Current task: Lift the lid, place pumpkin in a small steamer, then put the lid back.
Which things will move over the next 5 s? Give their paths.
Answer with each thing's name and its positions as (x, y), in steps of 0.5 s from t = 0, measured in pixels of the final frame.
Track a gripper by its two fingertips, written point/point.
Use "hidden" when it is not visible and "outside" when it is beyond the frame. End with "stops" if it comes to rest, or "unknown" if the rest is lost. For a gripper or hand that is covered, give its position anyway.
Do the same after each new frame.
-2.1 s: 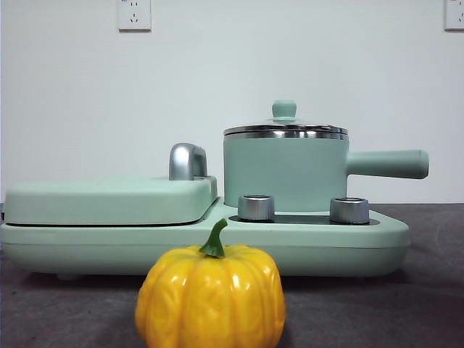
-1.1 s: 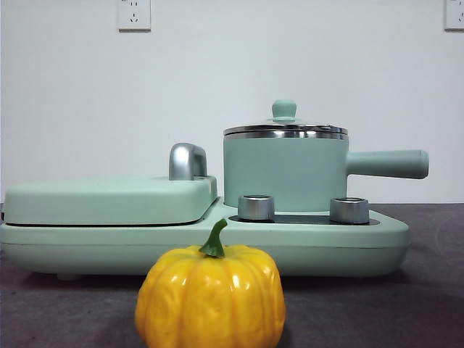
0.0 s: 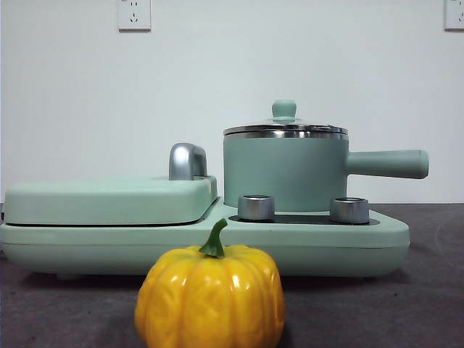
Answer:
glass lid with green knob: (286, 122) (286, 122) (286, 122) (286, 122) (286, 122) (286, 122) (286, 122) (286, 122) (286, 122) (286, 120) (250, 78)
left gripper: outside (0, 78)/(5, 75) (8, 78)/(29, 73) (54, 53)/(77, 48) (142, 53)/(166, 43) (213, 71)/(240, 60) (254, 89)/(281, 80) (273, 108)/(300, 102) (276, 116)/(303, 110) (285, 113)/(298, 110) (248, 63)/(259, 60)
right gripper: outside (431, 76)/(436, 79) (409, 80)/(428, 83) stops

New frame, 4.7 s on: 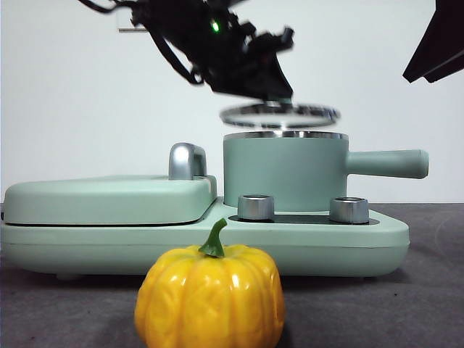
glass lid with green knob: (280, 112) (224, 48) (129, 54) (44, 67) (11, 60) (6, 58) stops
small yellow pumpkin: (210, 297) (210, 297) (210, 297) (210, 297) (210, 297) (210, 297) (210, 297) (210, 298) (273, 290) (377, 223) (443, 98)
left gripper: (280, 99)/(291, 96) (220, 32)/(231, 29) (134, 34)/(147, 29) (40, 45)/(56, 40) (8, 40)/(24, 35) (4, 38)/(19, 33) stops
right gripper: (407, 78)/(429, 81) (406, 78)/(429, 81) (393, 75)/(415, 79) (349, 59)/(367, 68) (278, 91)/(293, 107) (208, 175)/(235, 173) (189, 245)/(227, 228) (205, 309)/(231, 282) (273, 295)/(288, 270) (366, 216)/(383, 203) (444, 71)/(463, 80)

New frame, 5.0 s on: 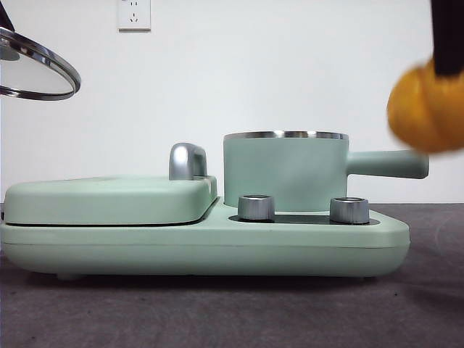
glass lid with green knob: (4, 59) (6, 57) (7, 54) (10, 50) (10, 50) (10, 50) (10, 50) (10, 50) (10, 50) (12, 54) (33, 59)
small yellow pumpkin: (445, 102) (394, 15) (325, 51) (294, 108) (287, 146) hidden hidden hidden hidden hidden hidden
left gripper: (1, 39)/(17, 34) (4, 36)/(19, 31) (6, 34)/(20, 29) (9, 31)/(23, 25) (9, 30)/(23, 25) (9, 30)/(23, 25) (9, 30)/(23, 25) (9, 30)/(23, 25) (9, 30)/(23, 25) (10, 35)/(25, 30) (31, 40)/(46, 34)
right gripper: (447, 74)/(463, 83) (380, 1)/(436, 1) (303, 37)/(361, 42) (274, 101)/(323, 102) (265, 139)/(311, 141) (259, 168)/(303, 170) (257, 180)/(299, 183) (254, 136)/(298, 142) (263, 91)/(309, 98) (304, 75)/(353, 81) (373, 86)/(424, 86)

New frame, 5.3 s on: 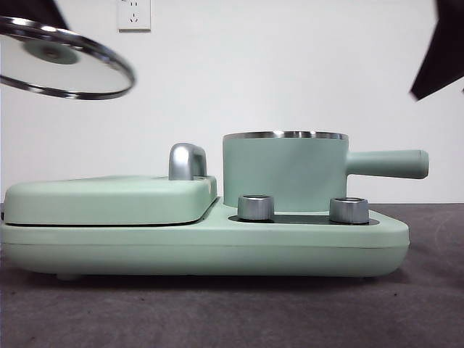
glass lid with green knob: (55, 57) (163, 64) (229, 90) (271, 104) (283, 115) (284, 120) (286, 122) (283, 122) (283, 122) (285, 123) (287, 123)
left gripper: (53, 38)/(69, 33) (165, 46)/(178, 41) (230, 76)/(242, 71) (271, 92)/(283, 87) (283, 103)/(294, 98) (285, 110)/(296, 106) (286, 112)/(298, 108) (283, 114)/(294, 110) (284, 114)/(295, 110) (285, 116)/(297, 112) (286, 117)/(299, 113)
right gripper: (414, 97)/(463, 93) (453, 49)/(463, 52) (460, 58)/(463, 61) (463, 62)/(463, 65) stops

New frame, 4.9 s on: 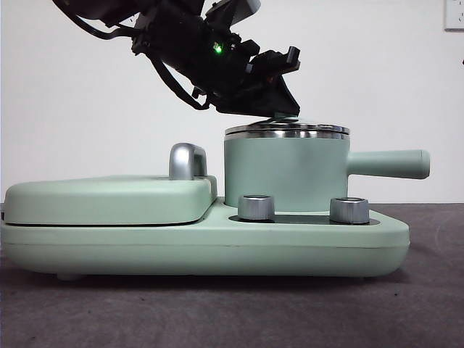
left gripper: (286, 117)/(299, 113) (282, 116)/(299, 111) (270, 115)/(301, 107) (241, 75)/(273, 59) (152, 79)/(186, 59) (33, 102)/(74, 82) (1, 82)/(22, 68) (5, 68)/(10, 64) outside outside outside
right gripper: (463, 63)/(463, 66) (463, 63)/(463, 66) (463, 63)/(463, 66) (463, 63)/(463, 66) (415, 65)/(463, 72) (356, 92)/(406, 103) (349, 96)/(388, 106) (362, 94)/(371, 98) stops

